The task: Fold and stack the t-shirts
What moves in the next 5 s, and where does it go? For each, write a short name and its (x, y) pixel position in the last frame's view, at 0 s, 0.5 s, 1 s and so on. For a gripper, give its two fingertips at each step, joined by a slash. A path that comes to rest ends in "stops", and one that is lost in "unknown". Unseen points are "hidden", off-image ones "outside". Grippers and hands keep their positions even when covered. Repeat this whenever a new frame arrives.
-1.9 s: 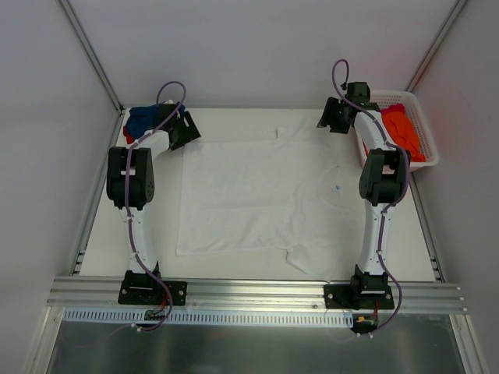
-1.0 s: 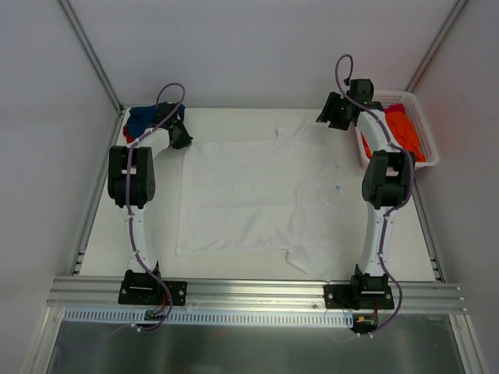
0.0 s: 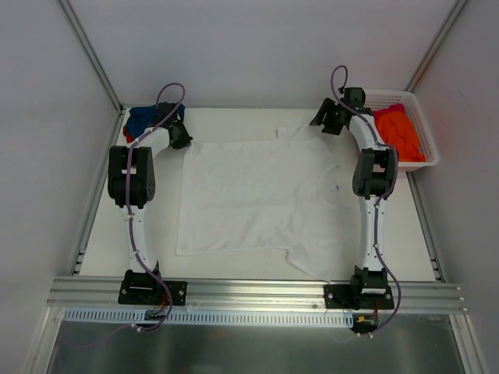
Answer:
white t-shirt: (270, 198) (270, 198) (270, 198) (270, 198) (270, 198) (270, 198) (270, 198) (270, 201) (270, 205) (270, 210) (270, 214)
robot's left gripper: (189, 144)/(190, 144) (189, 144)/(190, 144) (189, 144)/(190, 144) (189, 144)/(190, 144) (189, 144)/(190, 144) (188, 143)/(189, 143) (185, 141)/(186, 141) (182, 145)/(183, 145) (181, 155)/(181, 155) (179, 163)/(180, 163) (184, 175)/(184, 174)
robot's right gripper: (311, 125)/(322, 131) (308, 119)/(318, 126) (306, 120)/(310, 123) (308, 123)/(308, 123) (307, 129)/(307, 129) (311, 125)/(311, 125) (316, 123)/(316, 123) (321, 127)/(321, 127) (325, 142)/(325, 142) (329, 151)/(329, 151) (329, 167)/(329, 167)

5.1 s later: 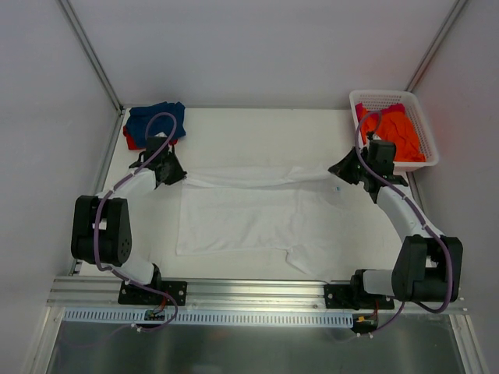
robot's left gripper: (184, 176)/(185, 176) (186, 183)/(187, 183) (184, 189)/(185, 189) (174, 193)/(185, 187) (177, 173)/(188, 167) (188, 174)/(199, 169) (190, 178)/(200, 174) stops
robot's right gripper: (330, 169)/(330, 169) (325, 180)/(325, 180) (323, 188)/(323, 188) (321, 189)/(328, 194) (322, 179)/(330, 182) (302, 174)/(309, 176) (293, 172)/(299, 174) (287, 185)/(292, 186) (283, 192)/(288, 193) (290, 193)/(296, 194) (300, 188)/(306, 189)

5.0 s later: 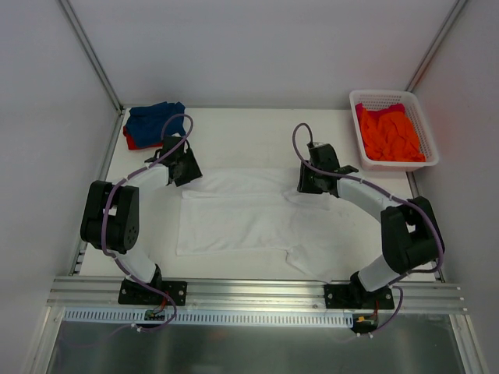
robot's right gripper: (298, 188)/(304, 189) (301, 179)/(307, 179) (299, 186)/(304, 186) (302, 197)/(307, 197) (296, 200)/(300, 200) (289, 211)/(293, 211) (287, 220)/(292, 219) (307, 198)/(312, 198) (314, 195)/(319, 195) (310, 201)/(314, 202) (306, 214)/(311, 215)

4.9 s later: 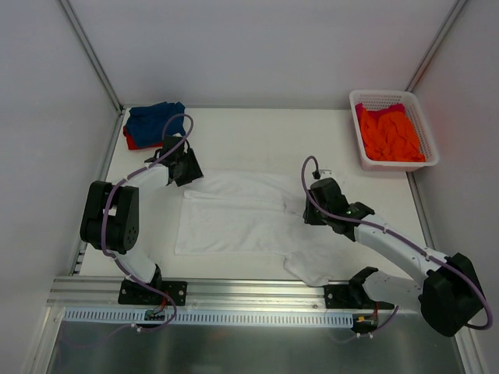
robot's left gripper: (192, 180)/(202, 175) (192, 180)/(202, 175) (193, 178)/(203, 173) (193, 177)/(203, 173) (193, 177)/(203, 173) (193, 177)/(203, 173) (193, 177)/(203, 173) (193, 178)/(204, 174) (194, 182)/(204, 177) (194, 177)/(204, 173) (195, 165)/(205, 161)
robot's right gripper: (304, 215)/(309, 215) (314, 193)/(318, 193) (319, 195)/(324, 195) (317, 204)/(321, 204) (306, 217)/(310, 217) (303, 220)/(307, 220) (309, 193)/(313, 193) (312, 184)/(316, 184) (307, 188)/(311, 188) (305, 183)/(309, 183) (304, 171)/(308, 172)

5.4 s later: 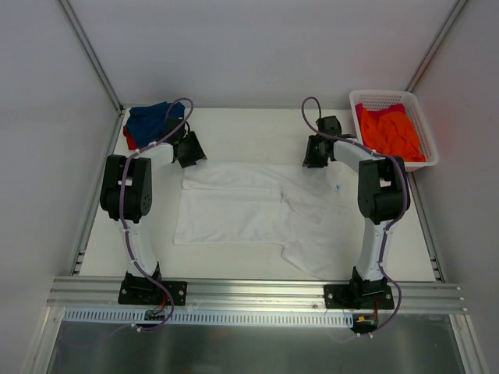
white t-shirt: (267, 211) (267, 211) (267, 211) (267, 211) (267, 211) (267, 211) (267, 210) (267, 206) (269, 202) stops
robot's left gripper: (195, 162)/(205, 157) (192, 160)/(202, 156) (185, 162)/(197, 158) (185, 162)/(196, 159) (186, 163)/(198, 160) (187, 161)/(199, 158) (187, 158)/(198, 155) (189, 155)/(201, 151) (191, 147)/(203, 144) (189, 144)/(203, 140) (183, 153)/(198, 148)
robot's right gripper: (304, 165)/(308, 166) (313, 161)/(318, 161) (320, 175)/(325, 174) (323, 174)/(328, 174) (321, 176)/(326, 176) (320, 173)/(325, 173) (317, 171)/(322, 171) (316, 167)/(322, 167) (316, 161)/(322, 162) (320, 153)/(326, 153) (331, 161)/(338, 162)

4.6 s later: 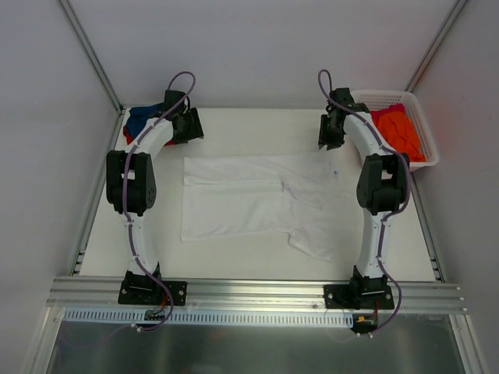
robot's left gripper: (188, 141)/(202, 137) (185, 161)/(200, 156) (192, 202)/(206, 197) (186, 214)/(200, 209) (179, 227)/(193, 220) (178, 239)/(191, 231) (178, 245)/(190, 236) (177, 241)/(185, 235) (179, 239)/(182, 237) stops
robot's right gripper: (322, 148)/(328, 149) (329, 170)/(336, 171) (324, 209)/(331, 210) (317, 228)/(324, 228) (319, 237)/(327, 237) (318, 240)/(326, 240) (316, 240)/(324, 240) (316, 239)/(324, 239) (317, 240)/(325, 240) (322, 248)/(331, 248) (323, 256)/(333, 257)

